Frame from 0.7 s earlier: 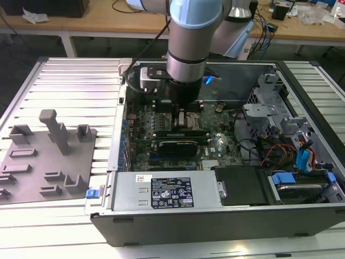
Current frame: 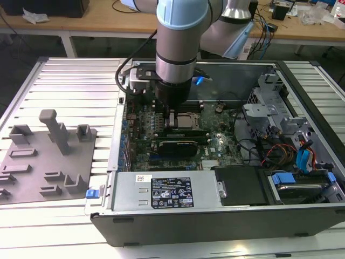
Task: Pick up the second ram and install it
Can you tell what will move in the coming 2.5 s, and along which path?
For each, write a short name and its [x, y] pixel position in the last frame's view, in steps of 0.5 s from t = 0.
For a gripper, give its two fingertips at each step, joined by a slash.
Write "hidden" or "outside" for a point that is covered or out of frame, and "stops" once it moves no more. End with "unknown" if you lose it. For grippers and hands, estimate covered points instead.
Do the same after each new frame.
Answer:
gripper: [166, 132]/[166, 132] [168, 131]/[168, 131] [174, 130]/[174, 130] [180, 125]/[180, 125] [182, 115]/[182, 115] [184, 104]/[184, 104]

